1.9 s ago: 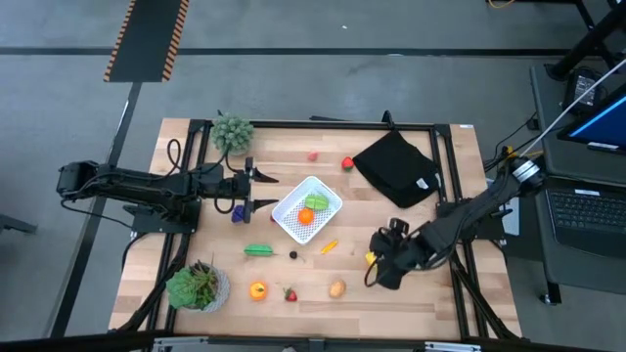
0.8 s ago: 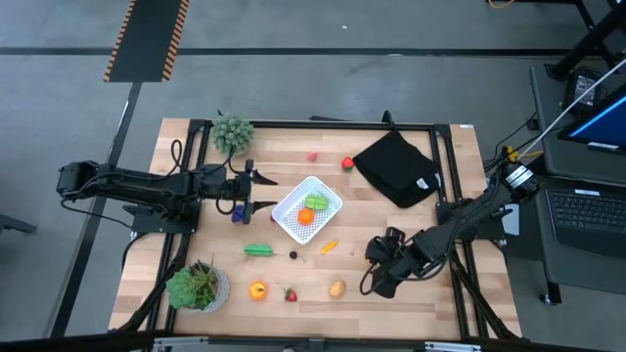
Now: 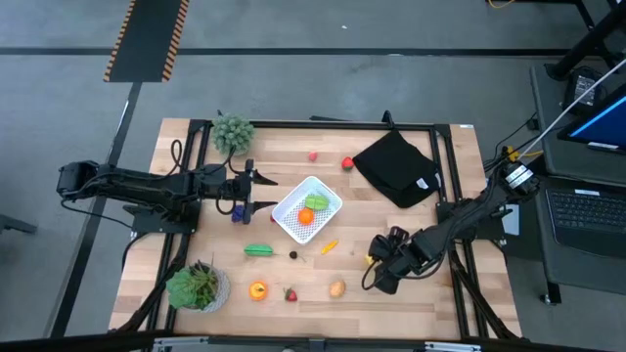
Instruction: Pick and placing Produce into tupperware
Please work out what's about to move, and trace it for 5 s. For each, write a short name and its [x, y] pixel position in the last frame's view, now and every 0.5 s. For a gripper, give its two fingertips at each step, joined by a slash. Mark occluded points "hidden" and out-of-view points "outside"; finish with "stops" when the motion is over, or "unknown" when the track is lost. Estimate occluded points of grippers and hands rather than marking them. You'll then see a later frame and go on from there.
yellow lemon: [373, 259] [373, 259] hidden hidden hidden [359, 223] [357, 215] [355, 208] [338, 199] [314, 191] [308, 191]
robot's left gripper: [279, 185]/[278, 202] [279, 185]/[278, 202] [279, 185]/[278, 202] [279, 185]/[278, 202] [279, 185]/[278, 203] [279, 193]/[277, 210] [280, 193]/[277, 211] [279, 203]/[274, 220] stops
robot's right gripper: [376, 269]/[382, 251] [372, 267]/[378, 249] [371, 266]/[377, 249] [372, 264]/[376, 253] [364, 262]/[368, 250] [356, 230]/[359, 217] [349, 224]/[350, 210] [349, 219]/[348, 205] [334, 207]/[334, 194] [307, 198]/[307, 185] [306, 201]/[305, 189]

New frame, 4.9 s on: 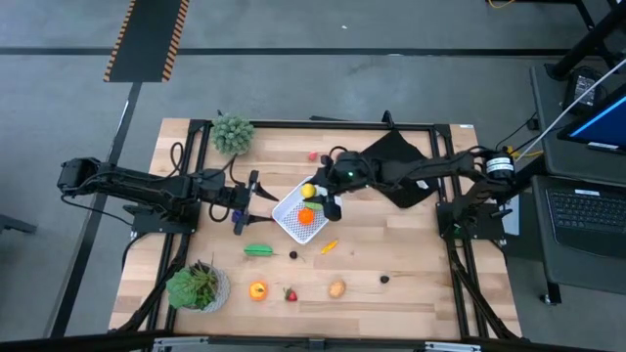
yellow lemon: [308, 191] [309, 191] [312, 199] [314, 208] [317, 215] [318, 219] [317, 220] [312, 220] [308, 219] [312, 223] [315, 226]
round orange: [305, 216] [305, 216] [305, 216] [303, 217] [293, 219] [288, 220] stops
robot's left gripper: [279, 202]/[274, 220] [279, 202]/[274, 220] [279, 203]/[274, 220] [279, 203]/[274, 220] [279, 203]/[274, 220] [279, 203]/[274, 220] [279, 201]/[275, 218] [273, 186]/[275, 202] [243, 184]/[250, 198] [229, 189]/[239, 201] [229, 190]/[239, 202]
robot's right gripper: [304, 200]/[304, 188] [310, 201]/[310, 188] [316, 206]/[315, 194] [319, 215]/[316, 204] [319, 221]/[316, 207] [317, 220]/[315, 206] [315, 215]/[311, 200] [322, 216]/[318, 200] [327, 204]/[325, 187] stops

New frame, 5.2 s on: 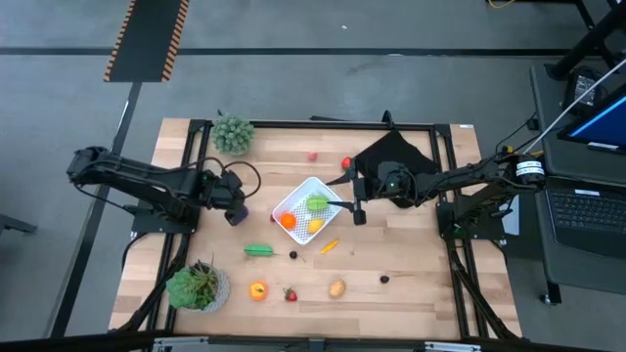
purple grape bunch: [240, 214] hidden hidden hidden hidden hidden hidden hidden hidden hidden [268, 200]
robot's left gripper: [228, 192]/[239, 205] [228, 201]/[242, 218] [233, 209]/[245, 227] [233, 205]/[246, 222] [234, 208]/[248, 223] [235, 205]/[248, 219] [236, 206]/[247, 217] [237, 207]/[246, 216] [246, 205]/[253, 214] [260, 188]/[265, 200] [273, 192]/[273, 207]
robot's right gripper: [328, 202]/[326, 185] [328, 202]/[326, 186] [328, 202]/[326, 186] [328, 203]/[326, 186] [327, 202]/[326, 186] [327, 202]/[326, 185] [327, 202]/[326, 185] [327, 202]/[326, 185] [327, 202]/[326, 186] [335, 201]/[334, 184] [352, 207]/[350, 190]

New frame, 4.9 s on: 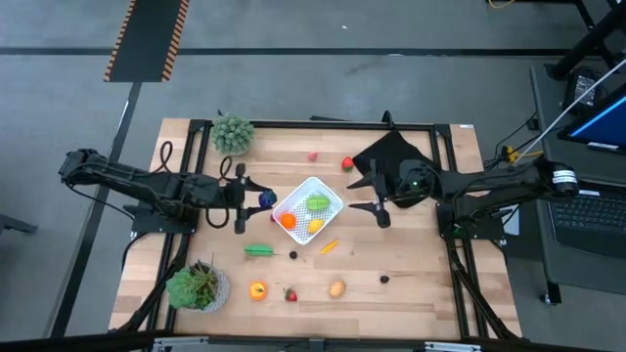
purple grape bunch: [267, 199] [272, 202] [278, 201] [292, 197] [305, 194] [302, 192] [306, 199] [306, 206] [306, 208] stops
robot's left gripper: [273, 192]/[273, 207] [282, 199]/[280, 214] [284, 195]/[283, 209] [300, 189]/[298, 203] [310, 188]/[309, 201] [305, 186]/[304, 198] [310, 194]/[309, 206] [310, 202]/[310, 213] stops

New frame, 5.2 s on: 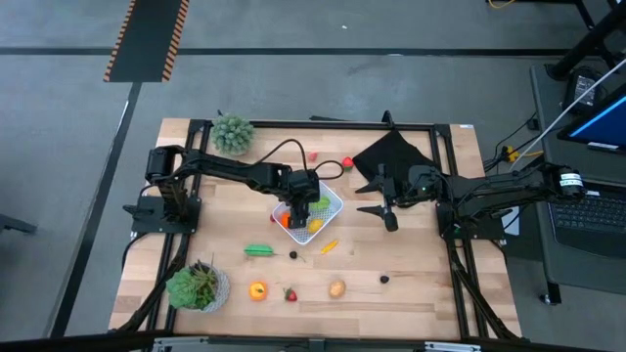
robot's left gripper: [309, 199]/[309, 215] [315, 199]/[312, 216] [311, 192]/[309, 210] [293, 176]/[294, 194] [290, 175]/[289, 193] [289, 175]/[288, 193] [286, 164]/[287, 182] stops
robot's right gripper: [357, 209]/[355, 193] [357, 209]/[355, 193] [357, 209]/[356, 193] [357, 209]/[355, 193] [355, 201]/[356, 186] [356, 202]/[356, 186] [356, 204]/[356, 184] [352, 170]/[359, 155] [342, 155]/[353, 145] [338, 156]/[348, 145] [344, 162]/[355, 153]

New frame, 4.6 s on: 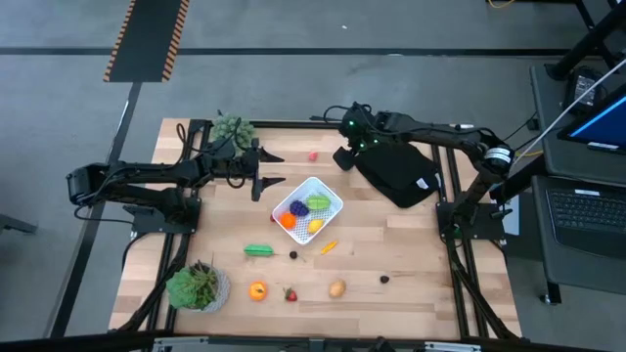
large red strawberry: hidden hidden hidden [347, 163] [347, 163] [347, 163] hidden hidden hidden [343, 178] [342, 195]
robot's right gripper: [339, 158]/[349, 147] [343, 163]/[355, 154] [344, 169]/[355, 160] [341, 169]/[353, 160] [343, 168]/[352, 161] [343, 168]/[351, 162] [343, 168]/[351, 162] [341, 159]/[348, 153] [337, 164]/[342, 155] [343, 184]/[344, 173] [343, 202]/[342, 189]

